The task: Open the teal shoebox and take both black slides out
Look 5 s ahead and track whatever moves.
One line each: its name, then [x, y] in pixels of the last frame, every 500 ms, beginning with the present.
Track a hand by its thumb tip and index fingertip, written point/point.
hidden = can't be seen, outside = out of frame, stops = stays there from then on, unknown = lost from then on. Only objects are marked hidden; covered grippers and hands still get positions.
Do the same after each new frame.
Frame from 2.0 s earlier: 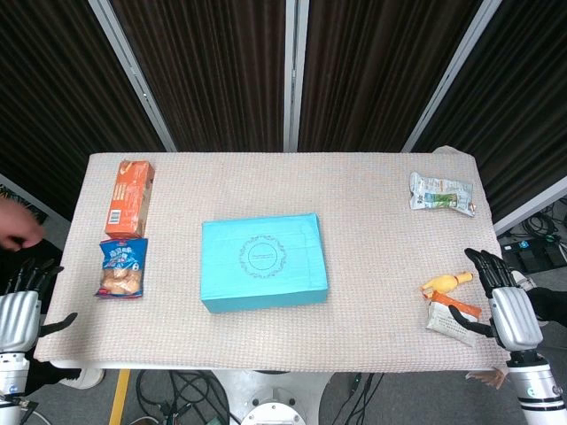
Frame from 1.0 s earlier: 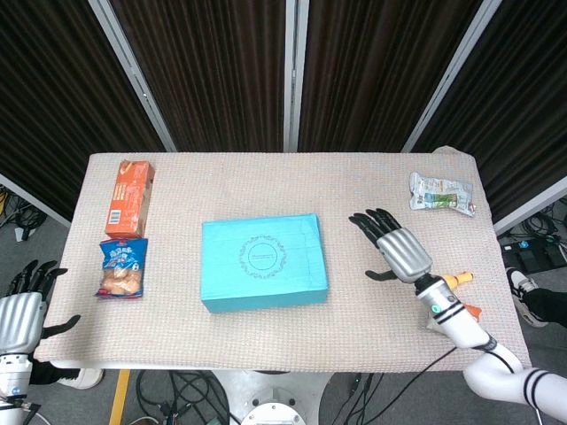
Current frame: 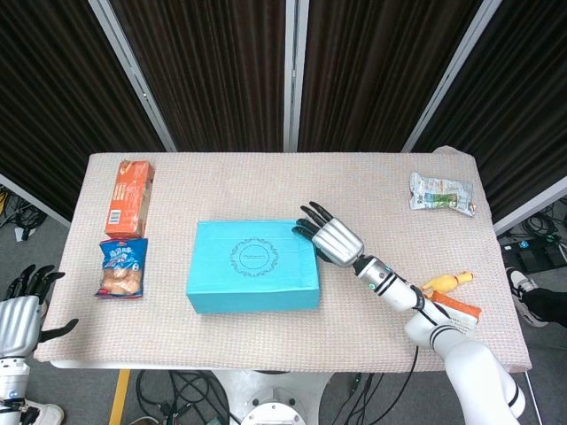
teal shoebox: [254, 267] [266, 267] [271, 237] stops
black slide sandal: hidden hidden [283, 273] [282, 271] [282, 272] [282, 272] [282, 272] [282, 273] [284, 275] [281, 274] [297, 243]
right robot hand: [317, 252]/[292, 229] [339, 252]/[307, 228] [323, 205]/[335, 188] [328, 189]/[356, 149] [307, 270]/[286, 212] [283, 299]/[253, 267] [265, 295]/[238, 267] [257, 293]/[236, 266] [260, 292]/[242, 265] [261, 286]/[246, 259] [285, 260]/[270, 233]

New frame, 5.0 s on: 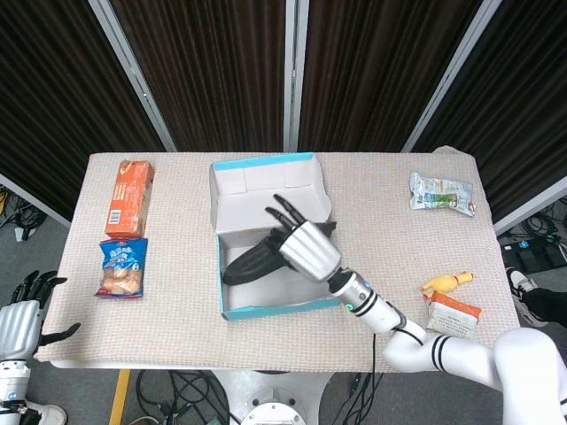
black slide sandal: [297, 243] [369, 224] [386, 246] [377, 259] stops
black slide sandal: [270, 258] [280, 270] [280, 270] [280, 270] [280, 270] [280, 270] [280, 270] [280, 269] [278, 263] [275, 265] [274, 251]
left robot hand: [81, 324]/[67, 279] [85, 318]/[74, 272] [92, 310]/[83, 263] [131, 286]/[134, 238] [226, 283]/[253, 239] [273, 288]/[308, 244] [291, 293]/[322, 253] [286, 294]/[310, 254] [271, 287]/[297, 236] [276, 279]/[296, 251] [269, 270]/[291, 241]
right robot hand: [285, 260]/[270, 233] [370, 233]/[366, 198] [397, 243]/[388, 206] [412, 237]/[408, 178] [432, 241]/[433, 180] [436, 245]/[436, 184] [438, 244]/[439, 184] stops

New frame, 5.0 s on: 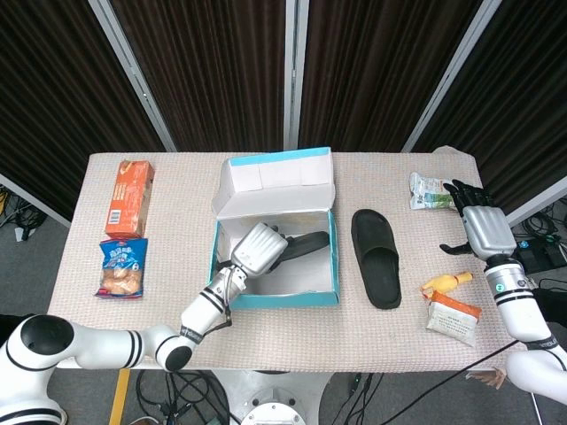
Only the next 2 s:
teal shoebox: [276, 230] [272, 236] [268, 236] stops
black slide sandal: [274, 251] [268, 255] [246, 226] [144, 217] [167, 240]
left robot hand: [269, 270]/[291, 241] [265, 274]/[278, 241] [236, 248]/[249, 210] [127, 238]/[136, 196] [153, 249]/[163, 215]
right robot hand: [439, 246]/[443, 184] [441, 248]/[445, 186] [446, 247]/[452, 184] [447, 251]/[454, 188] [454, 252]/[462, 189]

